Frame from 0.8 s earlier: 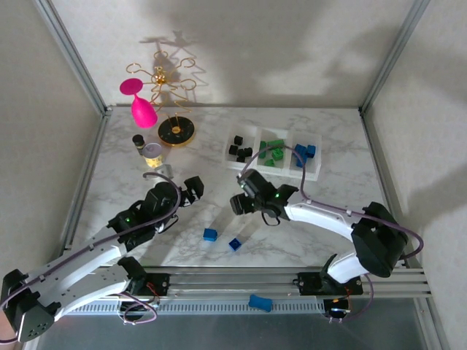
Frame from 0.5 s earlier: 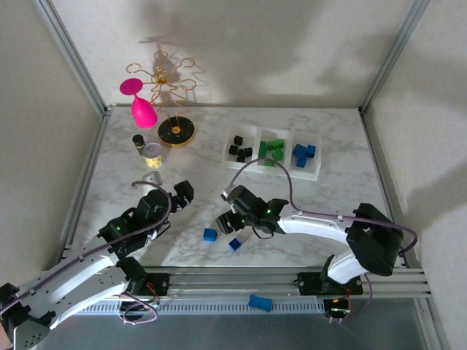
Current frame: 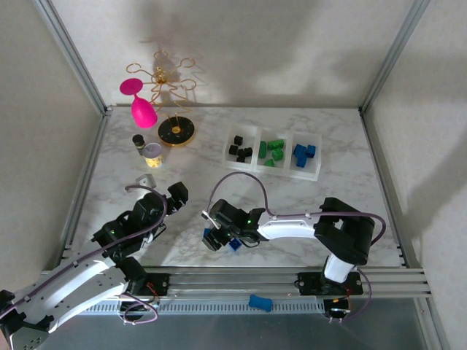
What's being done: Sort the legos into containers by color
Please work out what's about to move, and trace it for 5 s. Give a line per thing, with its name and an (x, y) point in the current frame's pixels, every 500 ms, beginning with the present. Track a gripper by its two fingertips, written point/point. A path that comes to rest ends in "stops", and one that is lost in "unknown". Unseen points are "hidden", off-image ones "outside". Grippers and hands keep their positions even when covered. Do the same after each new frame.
blue lego brick: (210, 235) hidden hidden hidden hidden hidden (296, 165) stops
robot's left gripper: (157, 196)/(179, 185) (155, 197)/(178, 185) (155, 197)/(178, 185) (169, 188)/(193, 179) (188, 179)/(212, 173) (194, 176)/(218, 170) (196, 174)/(219, 169) (189, 172)/(214, 167) (171, 186)/(195, 177) (163, 193)/(186, 183) (162, 195)/(186, 185)
robot's right gripper: (207, 240)/(221, 225) (205, 237)/(214, 226) (207, 234)/(212, 227) (231, 188)/(238, 185) (275, 155)/(284, 155) (296, 148)/(304, 150) (296, 145)/(308, 148) (283, 147)/(300, 149) (236, 209)/(255, 201) (222, 247)/(238, 233) (227, 248)/(237, 240)

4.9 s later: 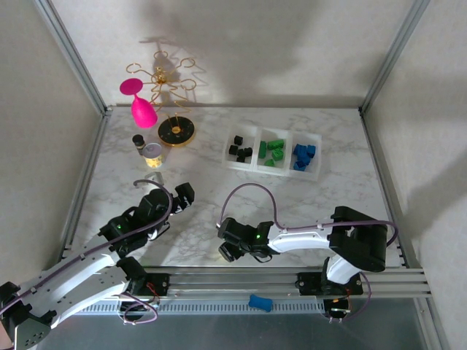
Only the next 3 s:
robot's left gripper: (162, 195)/(186, 185) (162, 196)/(186, 186) (170, 187)/(195, 179) (185, 178)/(210, 171) (184, 173)/(209, 167) (115, 174)/(140, 159) (123, 178)/(148, 168)
robot's right gripper: (225, 250)/(237, 239) (231, 245)/(237, 240) (256, 183)/(264, 182) (300, 151)/(307, 152) (298, 142)/(313, 145) (332, 164)/(356, 176) (320, 172)/(344, 179)

